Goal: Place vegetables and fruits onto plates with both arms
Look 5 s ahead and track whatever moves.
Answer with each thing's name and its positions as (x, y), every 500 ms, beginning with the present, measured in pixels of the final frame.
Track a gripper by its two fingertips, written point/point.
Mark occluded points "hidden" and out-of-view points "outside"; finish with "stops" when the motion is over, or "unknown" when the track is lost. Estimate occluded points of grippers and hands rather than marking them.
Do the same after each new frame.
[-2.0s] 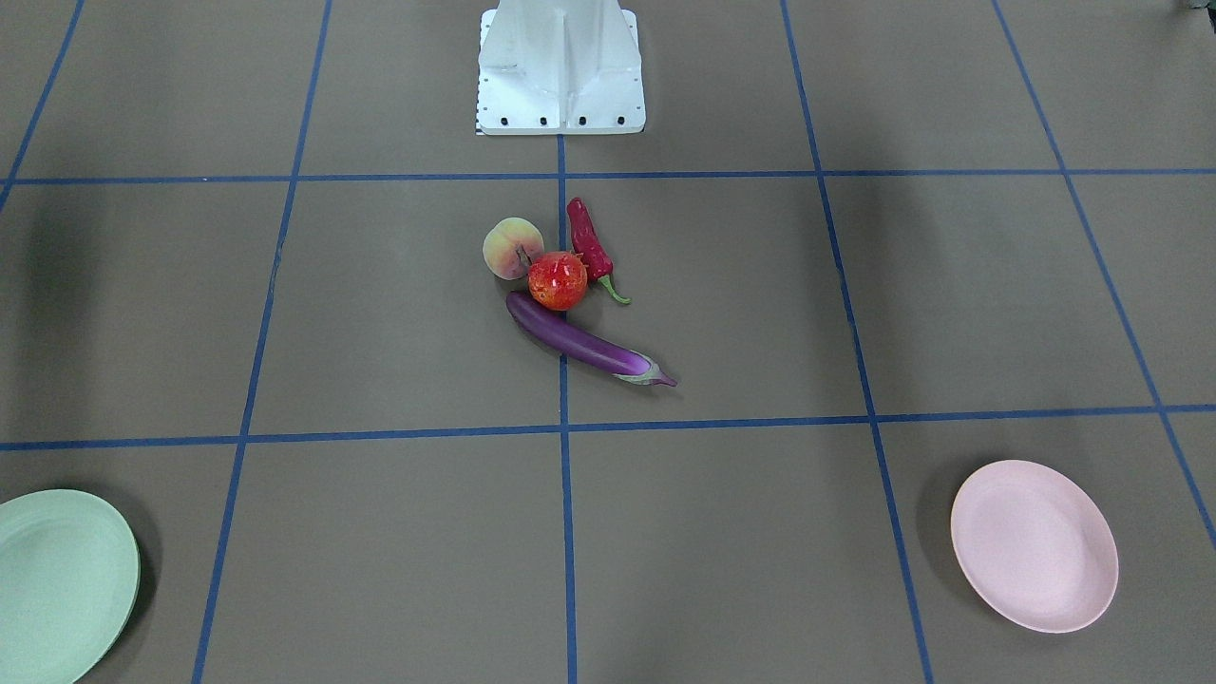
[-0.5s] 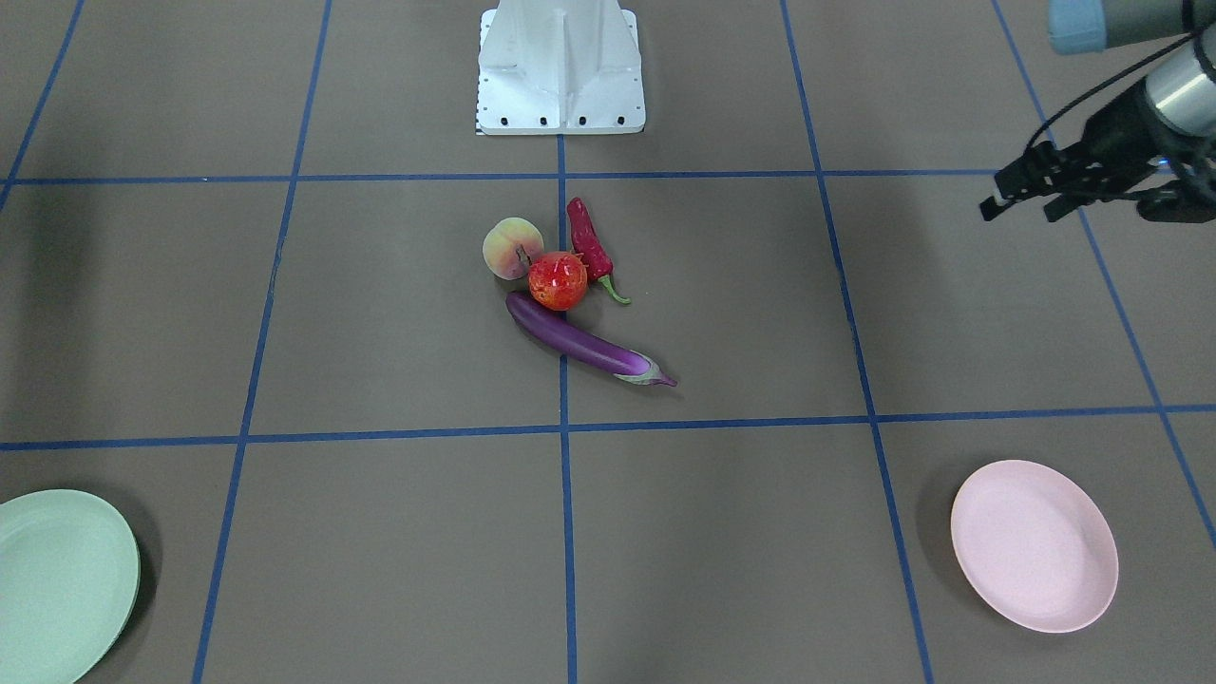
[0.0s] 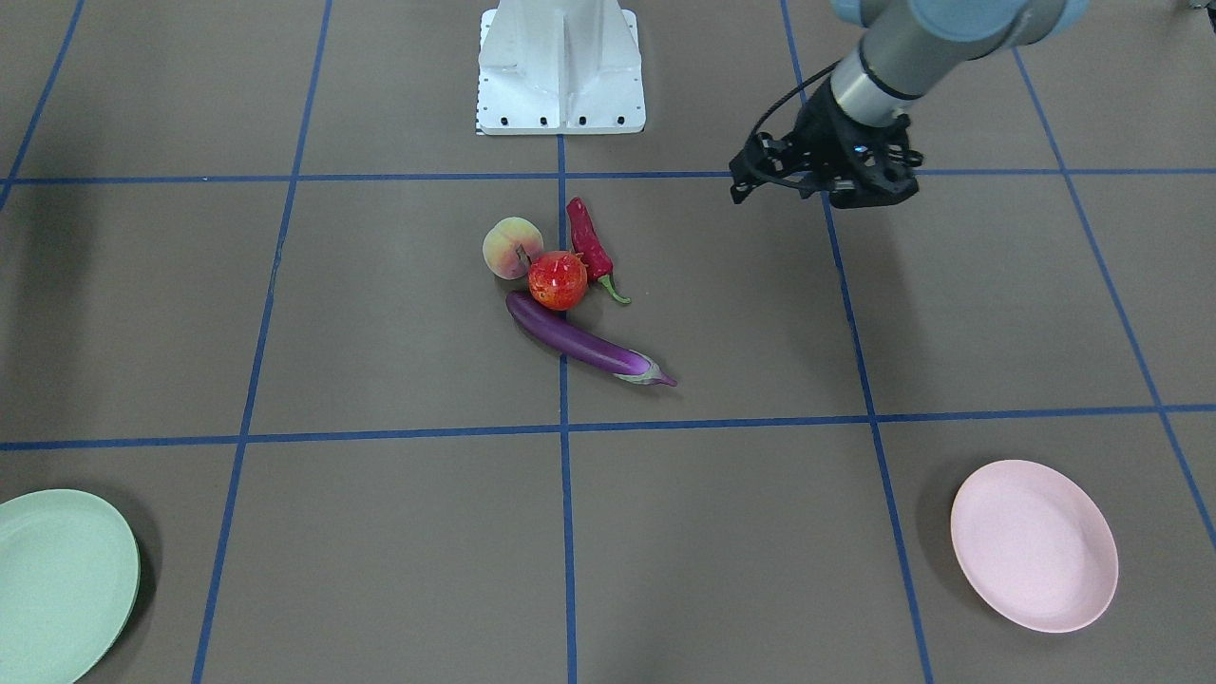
red chili pepper: (591, 245) (591, 245) (591, 245) (590, 248) (624, 275) (746, 348) (868, 420) (969, 488) (1009, 542) (1028, 567) (1032, 568)
yellow-pink peach: (513, 247) (513, 247) (513, 247) (512, 248) (506, 249) (493, 242) (481, 235) (471, 230) stops
robot's left gripper: (806, 197)/(744, 200) (661, 226)/(598, 233) (621, 233)/(560, 239) (607, 237)/(552, 243) (586, 244)/(559, 247) (661, 247)/(640, 249) (844, 343)/(822, 348) (991, 493)/(972, 505) (1063, 540)/(1045, 555) (1093, 542)/(1043, 583) (1044, 539)/(999, 590)
robot's right gripper: outside outside outside outside outside outside outside (55, 293)/outside (177, 301)/(106, 316) (384, 298)/(317, 302) (462, 292)/(398, 291)

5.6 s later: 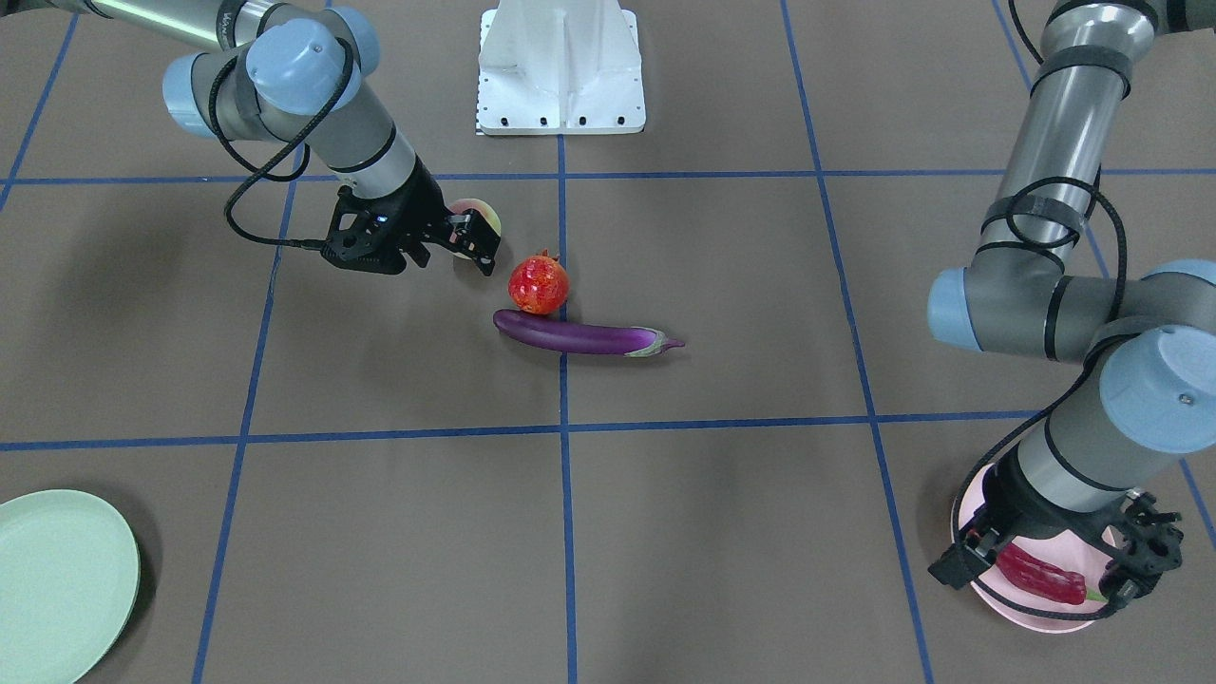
yellow-pink peach: (471, 230) (471, 230) (471, 230) (472, 229) (473, 227) (455, 242) (360, 328) (222, 454) (117, 510) (83, 531) (48, 551)
purple eggplant: (581, 336) (581, 336) (581, 336) (581, 336) (581, 336) (581, 336) (581, 336) (581, 336) (585, 340) (601, 358) (618, 376)
robot's left gripper: (982, 524)/(939, 575) (950, 514)/(907, 565) (939, 510)/(896, 560) (932, 507)/(888, 556) (918, 504)/(875, 553) (797, 443)/(761, 496) (691, 361)/(671, 421) (613, 310)/(598, 367) (593, 320)/(578, 373) (588, 326)/(578, 365) (594, 352)/(587, 375)
robot's right gripper: (490, 272)/(430, 264) (486, 262)/(430, 253) (492, 245)/(437, 236) (495, 234)/(441, 226) (497, 229)/(450, 222) (490, 233)/(443, 225) (403, 319)/(354, 304) (262, 459)/(207, 438) (131, 523)/(72, 498) (85, 560)/(26, 533) (68, 572)/(9, 547)

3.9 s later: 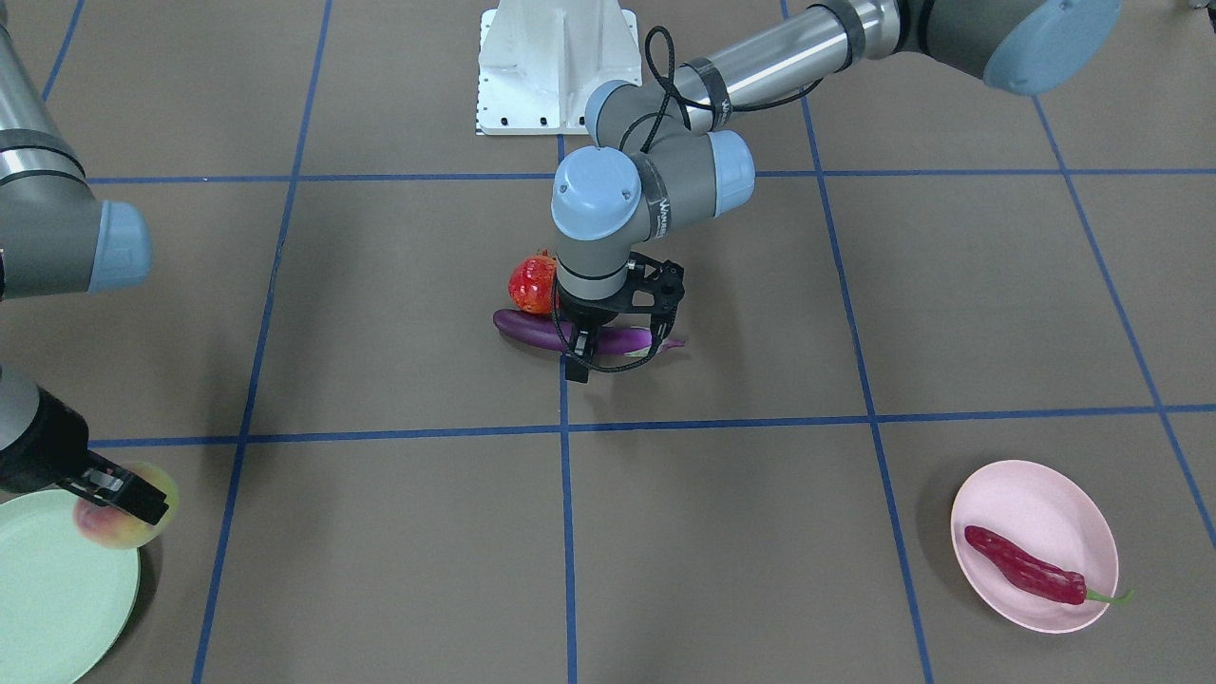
yellow-pink peach: (125, 505) (91, 526) (56, 546) (35, 556) (43, 543) (44, 537) (42, 535) (40, 534) (35, 536) stops
purple eggplant: (581, 336) (598, 354) (614, 371) (680, 403) (864, 467) (964, 504) (1012, 523) (1060, 542) (1064, 549) stops
robot's left gripper: (594, 319)/(579, 375) (590, 321)/(577, 368) (586, 342)/(580, 364) (671, 407)/(662, 431) (857, 471)/(843, 495) (1031, 523)/(1014, 544) (1085, 524)/(1068, 545) (1103, 507)/(1063, 558) (1087, 516)/(1047, 571) (1055, 505)/(1017, 558) (1033, 423)/(990, 460)
robot's right gripper: (161, 512)/(103, 487) (88, 552)/(28, 526) (72, 574)/(13, 547) (64, 568)/outside (77, 569)/(1, 544) (176, 510)/(103, 491) (313, 434)/(246, 417) (446, 342)/(385, 326) (518, 284)/(461, 270) (549, 261)/(494, 248) (552, 262)/(498, 248)

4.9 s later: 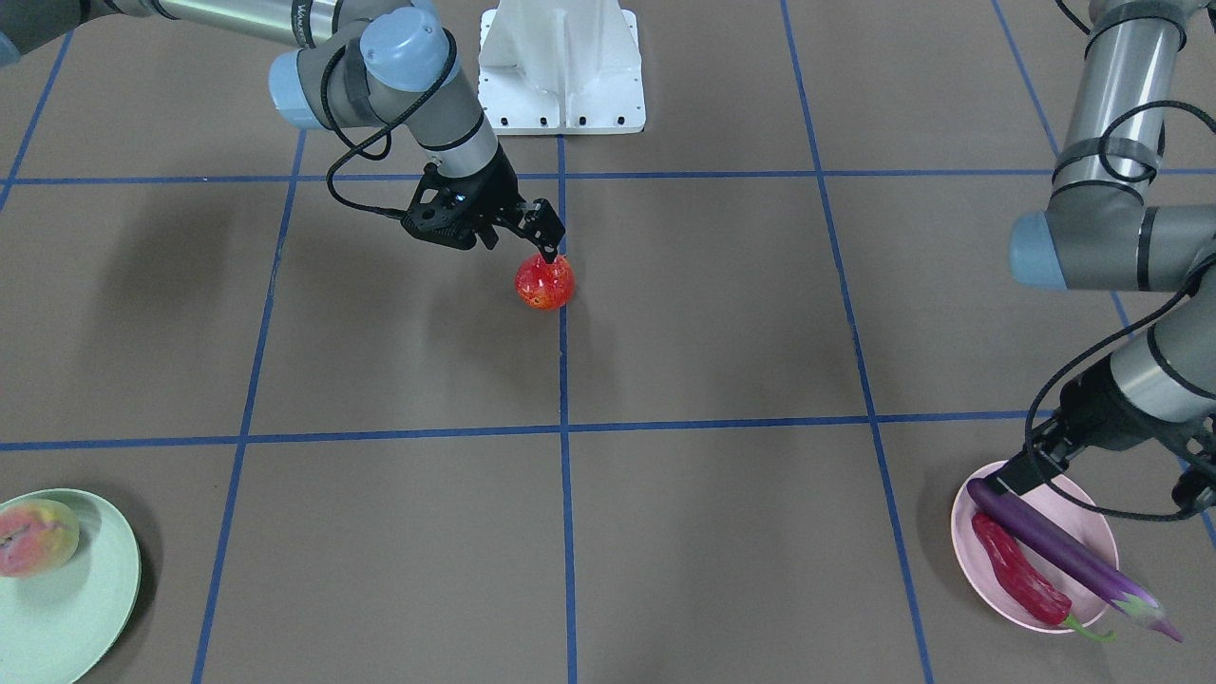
red pomegranate: (545, 281) (542, 281) (540, 281) (537, 282) (535, 284) (487, 330) (410, 404) (276, 488) (101, 579) (22, 623) (20, 626)
robot's left gripper: (1032, 445)/(991, 486) (1046, 346)/(995, 363) (1052, 313)/(1000, 324) (1053, 304)/(1000, 315) (1052, 303)/(1000, 314) (1050, 300)/(998, 310) (1049, 295)/(997, 304) (1047, 291)/(995, 299) (1041, 290)/(988, 298) (1036, 290)/(983, 297) (1029, 290)/(976, 298)
robot's right gripper: (552, 261)/(498, 247) (557, 266)/(503, 252) (565, 271)/(511, 256) (572, 278)/(519, 264) (564, 288)/(513, 272) (558, 296)/(515, 282) (488, 373)/(441, 356) (276, 533)/(220, 509) (94, 615)/(32, 585) (35, 630)/outside (29, 637)/outside

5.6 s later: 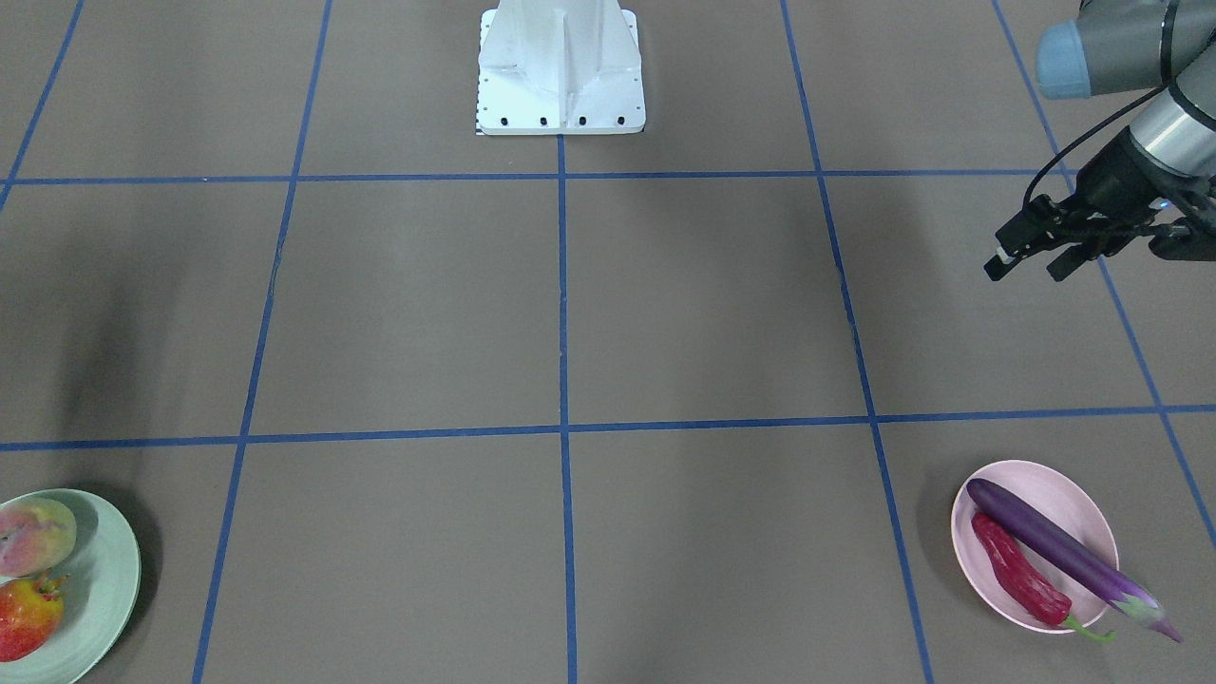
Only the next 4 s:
robot's left gripper: (1049, 278)/(990, 277) (1150, 258)/(1081, 248) (1203, 232)/(1132, 224) outside/(1152, 212) outside/(1155, 213) outside/(1156, 211) outside/(1156, 215) stops

